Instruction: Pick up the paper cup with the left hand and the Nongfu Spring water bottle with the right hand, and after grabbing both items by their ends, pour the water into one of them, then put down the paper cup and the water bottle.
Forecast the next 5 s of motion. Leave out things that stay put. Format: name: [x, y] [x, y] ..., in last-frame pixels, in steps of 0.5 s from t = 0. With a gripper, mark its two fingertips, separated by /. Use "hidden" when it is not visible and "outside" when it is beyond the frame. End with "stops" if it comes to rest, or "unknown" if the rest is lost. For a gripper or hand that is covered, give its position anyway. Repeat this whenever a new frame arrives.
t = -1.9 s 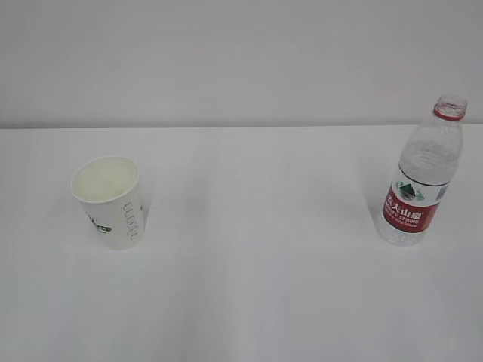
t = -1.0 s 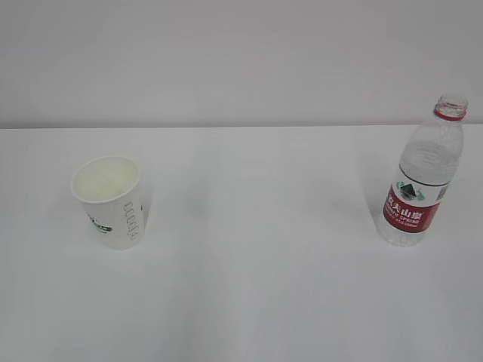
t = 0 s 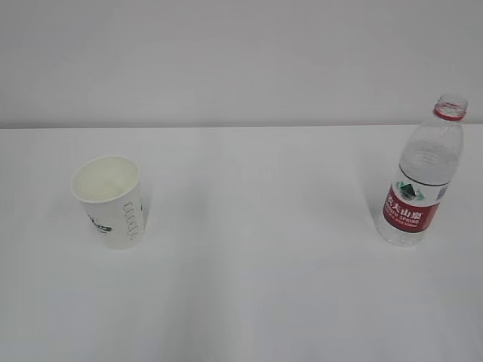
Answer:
robot's left gripper: outside outside outside outside outside outside outside outside outside outside/[7, 160] outside/[12, 209]
robot's right gripper: outside outside outside outside outside outside outside outside outside [464, 154]/outside [448, 215]/outside

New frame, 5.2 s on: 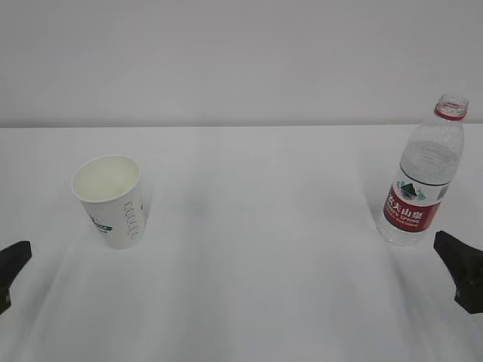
robot's left gripper: outside/[24, 248] [3, 251]/[37, 259] [6, 248]/[40, 257] [10, 248]/[44, 260] [25, 246]/[68, 268] [41, 238]/[82, 262] [44, 233]/[84, 256] [46, 234]/[84, 256] stops
robot's right gripper: [441, 244]/outside [438, 251]/outside [438, 251]/outside [437, 254]/[481, 239] [431, 255]/[476, 240] [431, 246]/[478, 232] [415, 240]/[459, 228] [400, 227]/[442, 218] [398, 220]/[439, 211] [395, 204]/[437, 196] [390, 187]/[430, 177]

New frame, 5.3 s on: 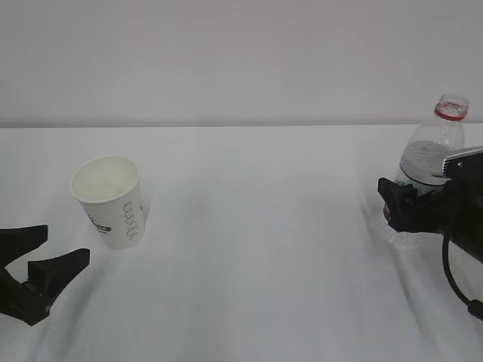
clear water bottle with red label: [423, 174] [421, 174] [425, 156] [430, 135] [446, 133] [456, 152] [456, 157] stops
robot's left gripper: [48, 236]/[82, 255] [48, 236]/[82, 255] [48, 236]/[82, 255] [48, 236]/[82, 255] [47, 235]/[82, 255] [47, 235]/[82, 255] [42, 233]/[84, 255] [56, 221]/[96, 241] [66, 212]/[105, 231] [76, 217]/[112, 237] [88, 217]/[121, 238]
robot's right gripper: [382, 189]/[420, 180] [376, 205]/[412, 196] [378, 204]/[406, 196] [383, 170]/[412, 160] [397, 165]/[428, 154] [408, 190]/[440, 180] [406, 193]/[438, 182] stops

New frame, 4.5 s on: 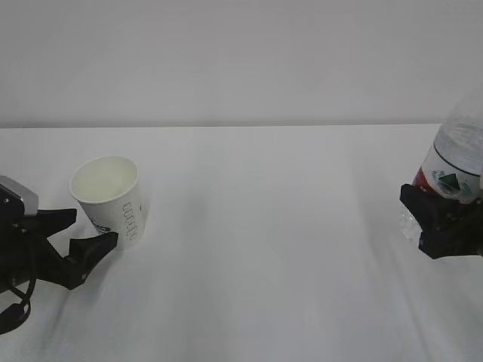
white paper cup: [110, 201] [110, 201] [110, 199] [110, 196] [113, 195] [113, 196] [122, 196] [126, 197] [116, 208] [96, 193] [83, 173]
clear water bottle with red label: [456, 158] [456, 158] [456, 158] [456, 158] [456, 158] [456, 158] [456, 158] [456, 158] [456, 158] [467, 142] [476, 130]
robot's left gripper: [76, 218]/[112, 238] [87, 217]/[121, 237] [96, 209]/[128, 229] [98, 204]/[130, 224] [102, 196]/[134, 217] [106, 208]/[137, 227] [131, 198]/[160, 217] [132, 199]/[158, 215] [124, 214]/[150, 231] [109, 194]/[137, 213] [103, 173]/[131, 195]
robot's right gripper: [405, 193]/[437, 182] [405, 193]/[437, 182] [405, 193]/[437, 183] [405, 193]/[437, 183] [405, 193]/[437, 183] [405, 193]/[437, 183] [405, 193]/[437, 183] [405, 193]/[437, 183] [405, 193]/[437, 183] [410, 181]/[442, 170] [421, 169]/[455, 156]

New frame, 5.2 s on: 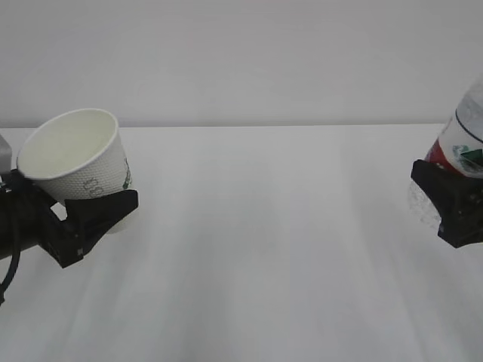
white paper cup: [80, 167] [83, 180] [95, 209] [124, 239] [170, 273] [226, 287] [287, 293] [311, 298] [317, 308] [317, 298] [306, 258]
clear water bottle with red label: [478, 128] [464, 139] [456, 149] [452, 153] [447, 157] [446, 159] [445, 160] [439, 148] [425, 119] [408, 101] [400, 96]
robot's left gripper: [104, 172]/[132, 195] [118, 185]/[140, 216] [132, 206]/[146, 244] [164, 250]/[174, 301] [202, 276]/[210, 342] [253, 268]/[265, 335] [304, 288]/[320, 358] [328, 302]/outside [328, 304]/outside [328, 301]/outside [311, 253]/[338, 313]
robot's right gripper: [417, 170]/[450, 156] [401, 183]/[432, 168] [393, 197]/[422, 179] [388, 203]/[416, 183] [386, 206]/[414, 185] [385, 207]/[413, 186] [385, 208]/[412, 187] [380, 215]/[406, 192] [360, 181]/[383, 153] [347, 159]/[368, 124] [353, 166]/[373, 129]

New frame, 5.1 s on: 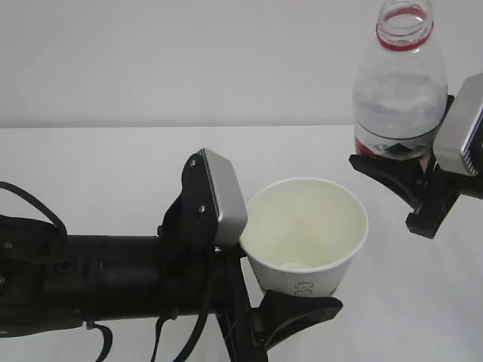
white paper cup: [303, 247] [294, 226] [297, 217] [299, 222] [304, 230] [311, 241] [310, 237] [307, 232] [307, 230] [312, 238] [317, 260]
clear water bottle with red label: [399, 96] [401, 75] [396, 79] [392, 84] [389, 95] [388, 107] [390, 101] [393, 93] [395, 87] stops
robot's left gripper: [305, 243]/[333, 300] [293, 225]/[325, 274] [296, 217]/[328, 264] [297, 219]/[328, 266] [307, 231]/[337, 283] [312, 240]/[339, 297] [310, 234]/[338, 286] [306, 226]/[337, 276] [310, 226]/[340, 277] [315, 238]/[343, 292] [321, 258]/[347, 313]
robot's right gripper: [355, 159]/[374, 122] [357, 133]/[378, 95] [360, 135]/[379, 95] [363, 137]/[379, 95] [365, 139]/[380, 96] [368, 138]/[380, 95] [380, 119]/[394, 76] [376, 104]/[392, 59] [384, 95]/[400, 49] [384, 87]/[399, 41] [384, 87]/[399, 41]

